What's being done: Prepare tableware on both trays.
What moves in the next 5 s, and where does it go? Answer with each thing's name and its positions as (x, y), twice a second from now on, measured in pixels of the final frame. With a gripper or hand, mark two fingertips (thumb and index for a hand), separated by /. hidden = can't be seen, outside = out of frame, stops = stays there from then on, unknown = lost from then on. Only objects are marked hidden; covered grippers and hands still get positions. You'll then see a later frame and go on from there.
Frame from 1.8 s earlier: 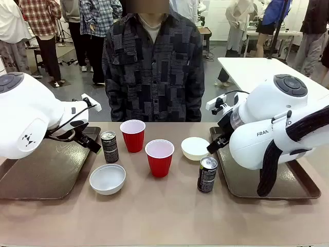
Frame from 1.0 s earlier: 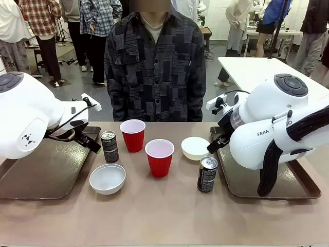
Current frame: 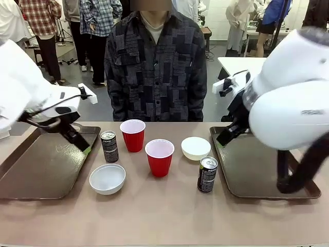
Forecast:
black soda can with green marking: (207, 174) (207, 174) (207, 174) (207, 174) (207, 174) (207, 174) (207, 174) (207, 174) (207, 174) (207, 174) (198, 131)
hand on the right: outside outside outside outside outside outside outside outside (199, 135)/(210, 140) (196, 170)/(217, 177) (191, 121)/(206, 135)
robot's left gripper: (88, 152)/(72, 138) (58, 151)/(43, 135) (61, 156)/(47, 140) (28, 134)/(23, 134) outside outside outside outside outside outside outside
robot's right gripper: (240, 132)/(221, 145) (286, 138)/(260, 155) (280, 136)/(255, 152) (326, 143)/(304, 140) outside outside outside outside stops

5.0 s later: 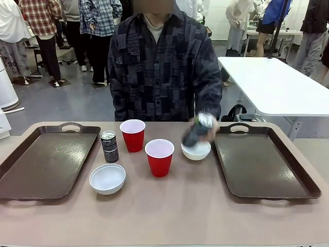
black soda can with green marking: (198, 131) (173, 96) (149, 61) (192, 94) (261, 130) (261, 131) (261, 132) stops
white bowl: (107, 179) (107, 179) (107, 179) (107, 179) (107, 179) (107, 178) (107, 177) (107, 175) (103, 150) (95, 127) (69, 117)
hand on the left: outside outside outside outside outside outside outside outside outside (119, 112)/(118, 116) (119, 131)/(112, 134)
hand on the right: (191, 121)/(206, 135) (174, 91)/(172, 100) (158, 60)/(139, 65) (182, 90)/(189, 91) (254, 132)/(268, 129) outside outside outside outside outside outside
robot's left gripper: outside (24, 134)/(4, 132) (84, 160)/(60, 152) (105, 169)/(82, 162) (104, 170)/(81, 164) (100, 175)/(94, 174) (96, 176)/(95, 176) (96, 174)/(95, 174) (95, 160)/(94, 159) (80, 127)/(79, 127) (47, 115)/(46, 115)

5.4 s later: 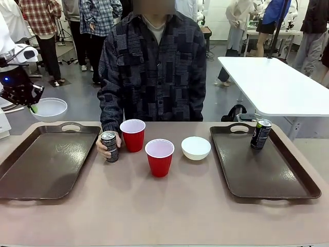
black soda can: (109, 147) (107, 141) (86, 121) (49, 134) (48, 138) stops
white bowl: (48, 110) (44, 115) (24, 134) (2, 150) (9, 148) (22, 150) (38, 161) (42, 169) stops
hand on the left: (119, 146)/(107, 149) (116, 140)/(104, 143) (96, 119)/(83, 121) (55, 135)/(40, 135) (63, 128)/(55, 127) (70, 119)/(66, 117) outside outside outside outside outside
robot's left gripper: (36, 112)/(35, 112) (35, 114)/(34, 114) (3, 136)/(1, 136) outside outside (8, 146)/(6, 146) (30, 163)/(29, 163) (41, 164)/(20, 163) (38, 157)/(20, 155) (39, 151)/(20, 149) (32, 130)/(18, 138)

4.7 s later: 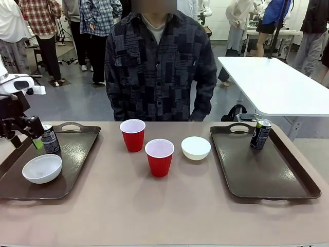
red plastic cup: (159, 157) (159, 157) (159, 157) (156, 144) (153, 85) (151, 67) (170, 74) (220, 120) (241, 139) stops
hand on the right: outside outside (157, 140)/(174, 152) (155, 133)/(164, 147) (169, 82)/(144, 97) (167, 66)/(140, 77) (179, 74)/(163, 82) (212, 118)/(227, 126) (225, 135)/(249, 136) (225, 134)/(245, 128) outside
robot's left gripper: (39, 148)/(20, 147) (22, 113)/(13, 128) (25, 94)/(22, 115) (29, 99)/(26, 119) stops
robot's right gripper: outside outside outside (301, 134)/(271, 134) (276, 126)/(247, 128) (276, 127)/(247, 129) (237, 128)/(210, 130) (245, 130)/(217, 132) (285, 133)/(253, 135) (273, 136)/(243, 138) (233, 133)/(206, 132)

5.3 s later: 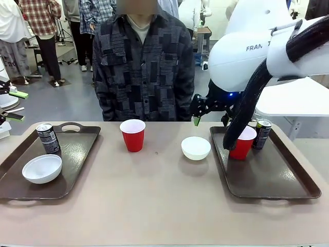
white bowl: (196, 148) (196, 148) (196, 148) (196, 148) (196, 148) (196, 148) (195, 148) (193, 148) (197, 155) (212, 155) (235, 150)
red plastic cup: (133, 135) (133, 135) (133, 135) (133, 135) (133, 135) (133, 135) (136, 115) (141, 81) (146, 64) (122, 78) (78, 114)
hand on the left: outside outside outside outside (133, 120)/(125, 124) (142, 131)/(122, 139) (148, 115)/(126, 123) (155, 87)/(132, 97) (160, 71)/(135, 75) (136, 82)/(110, 87) (92, 112)/(68, 121)
robot's right gripper: (223, 125)/(196, 125) (224, 128)/(197, 127) (222, 135)/(198, 133) (221, 145)/(198, 144) (212, 143)/(191, 144) (218, 146)/(196, 147) (211, 149)/(198, 150) (205, 150)/(203, 150) (207, 151)/(206, 151) (221, 149)/(220, 149) (250, 148)/(249, 148)

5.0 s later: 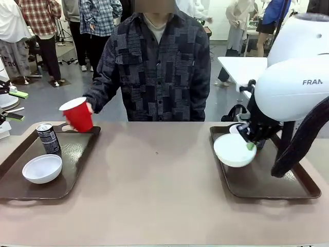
white bowl: (235, 150) (247, 162) (247, 167) (248, 172) (248, 175) stops
red plastic cup: (78, 114) (74, 128) (74, 131) stops
robot's right gripper: (250, 148)/(249, 148) (266, 157)/(265, 158) (266, 158)/(265, 158) (262, 169)/(261, 170) (265, 172)/(257, 173) (283, 156)/(262, 160) (297, 147)/(270, 152) (297, 149)/(269, 153) (297, 148)/(269, 153) (306, 151)/(283, 146) outside

